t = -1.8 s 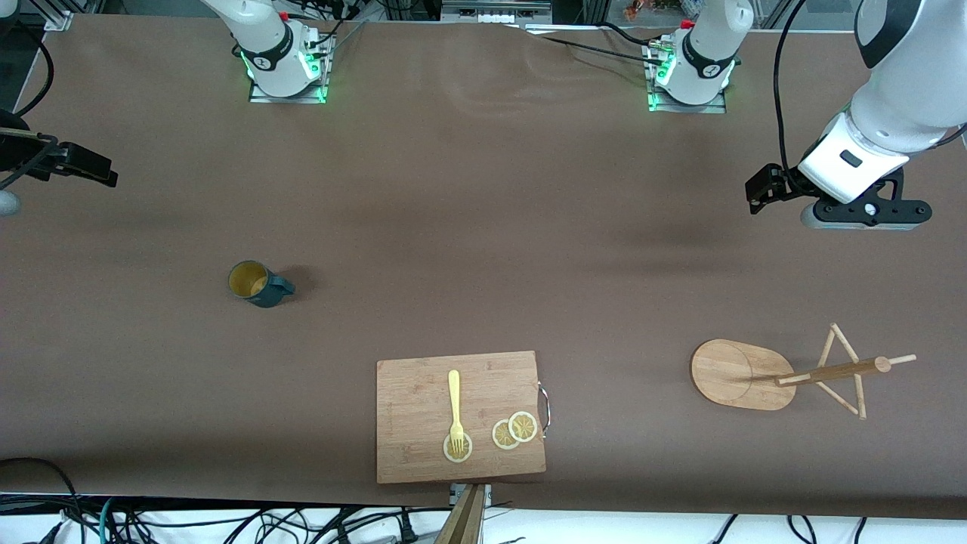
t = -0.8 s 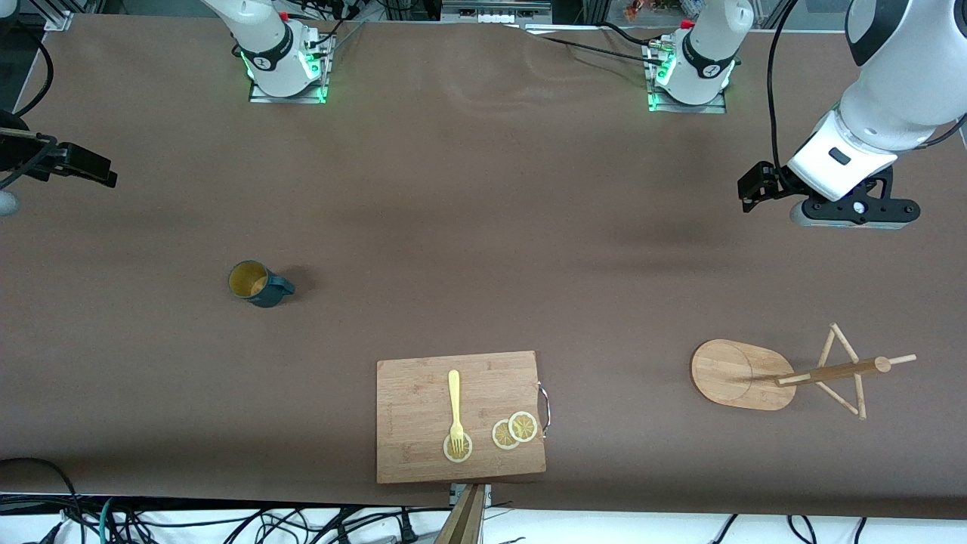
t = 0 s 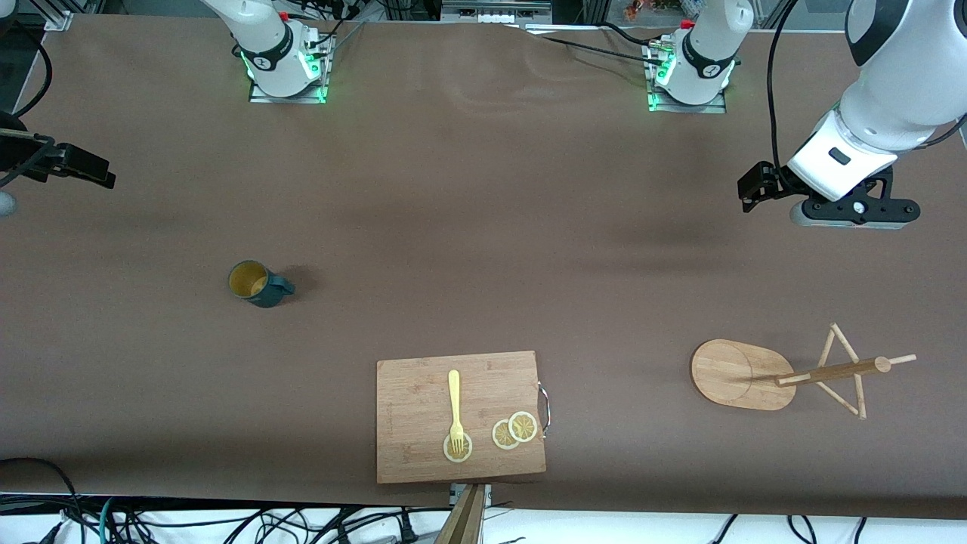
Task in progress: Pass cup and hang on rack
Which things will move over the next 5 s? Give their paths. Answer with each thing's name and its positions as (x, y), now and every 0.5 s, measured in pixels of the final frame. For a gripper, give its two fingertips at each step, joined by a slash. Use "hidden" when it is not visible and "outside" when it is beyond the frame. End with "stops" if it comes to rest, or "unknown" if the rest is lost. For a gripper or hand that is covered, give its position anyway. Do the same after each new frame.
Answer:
robot's right gripper: (48, 176)/(110, 182) (47, 175)/(108, 182) (45, 178)/(105, 186) (61, 193)/(117, 201) (105, 216)/(156, 223) (148, 236)/(193, 241) (185, 252)/(227, 255) (201, 263)/(241, 267) (204, 267)/(244, 271) (214, 274)/(245, 277) (235, 280)/(237, 280)

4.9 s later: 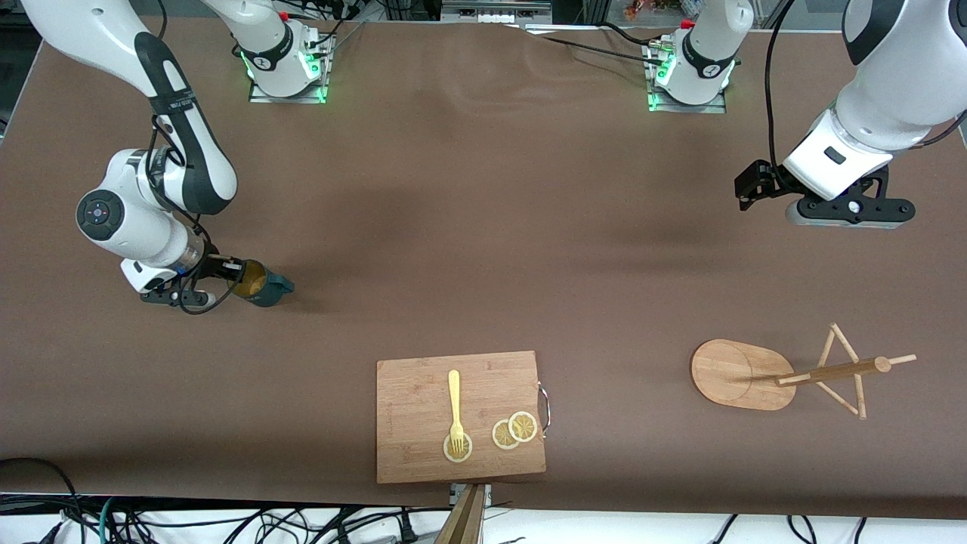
teal mug with yellow interior: (258, 284) (323, 289) (387, 294) (457, 293) (515, 270) (541, 250) stops
robot's left gripper: (743, 204)/(803, 207) (743, 204)/(802, 207) (742, 204)/(802, 207) (742, 204)/(802, 207) (742, 204)/(801, 207) (741, 204)/(800, 207) (741, 203)/(800, 207) (736, 201)/(795, 204) (726, 196)/(782, 207) (682, 190)/(723, 219) (656, 210)/(677, 253)
robot's right gripper: (230, 278)/(240, 278) (241, 291)/(243, 292) (325, 298)/(327, 298) (431, 287)/(432, 287) (499, 260)/(501, 261) (521, 240)/(522, 240) (523, 233)/(533, 235) (511, 230)/(548, 239) (440, 249)/(486, 251) (331, 283)/(383, 276) (197, 291)/(255, 285)

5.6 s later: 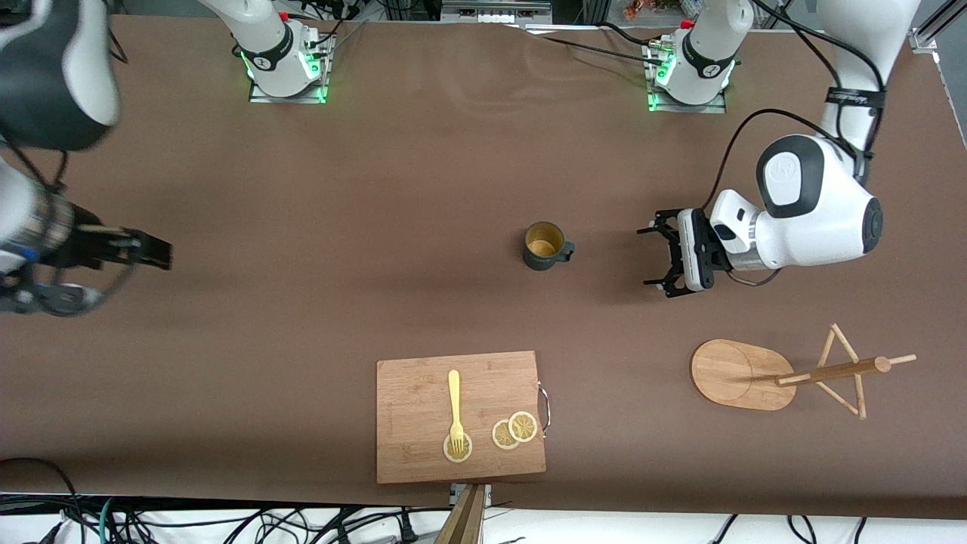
teal mug with yellow interior: (545, 246) (545, 246) (545, 246) (545, 246) (545, 246) (572, 246) (649, 244) (718, 240) (780, 251) (822, 286) (842, 318)
robot's left gripper: (640, 234)/(646, 280) (604, 244)/(606, 286) (579, 233)/(580, 271) (558, 231)/(560, 265) (555, 246)/(555, 255) (570, 243)/(571, 252) (665, 238)/(665, 248) (733, 224)/(729, 232) (803, 237)/(795, 242) (843, 271)/(832, 273) (860, 305)/(848, 305)
robot's right gripper: (104, 263)/(167, 263) (23, 199)/(90, 204) (28, 193)/(94, 193) stops

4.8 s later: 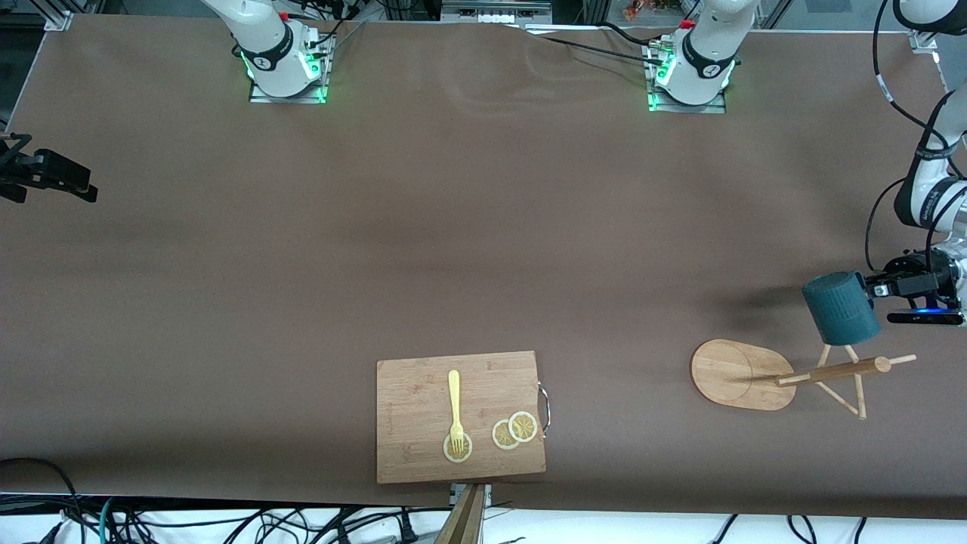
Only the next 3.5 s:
teal mug with yellow interior: (840, 308) (841, 329) (826, 334) stops
robot's left gripper: (859, 292)/(847, 292) (860, 313)/(849, 314) (862, 321)/(843, 321) (876, 296)/(848, 298) (882, 255)/(899, 266) (801, 243)/(849, 264) (757, 239)/(810, 259) (803, 237)/(866, 250)

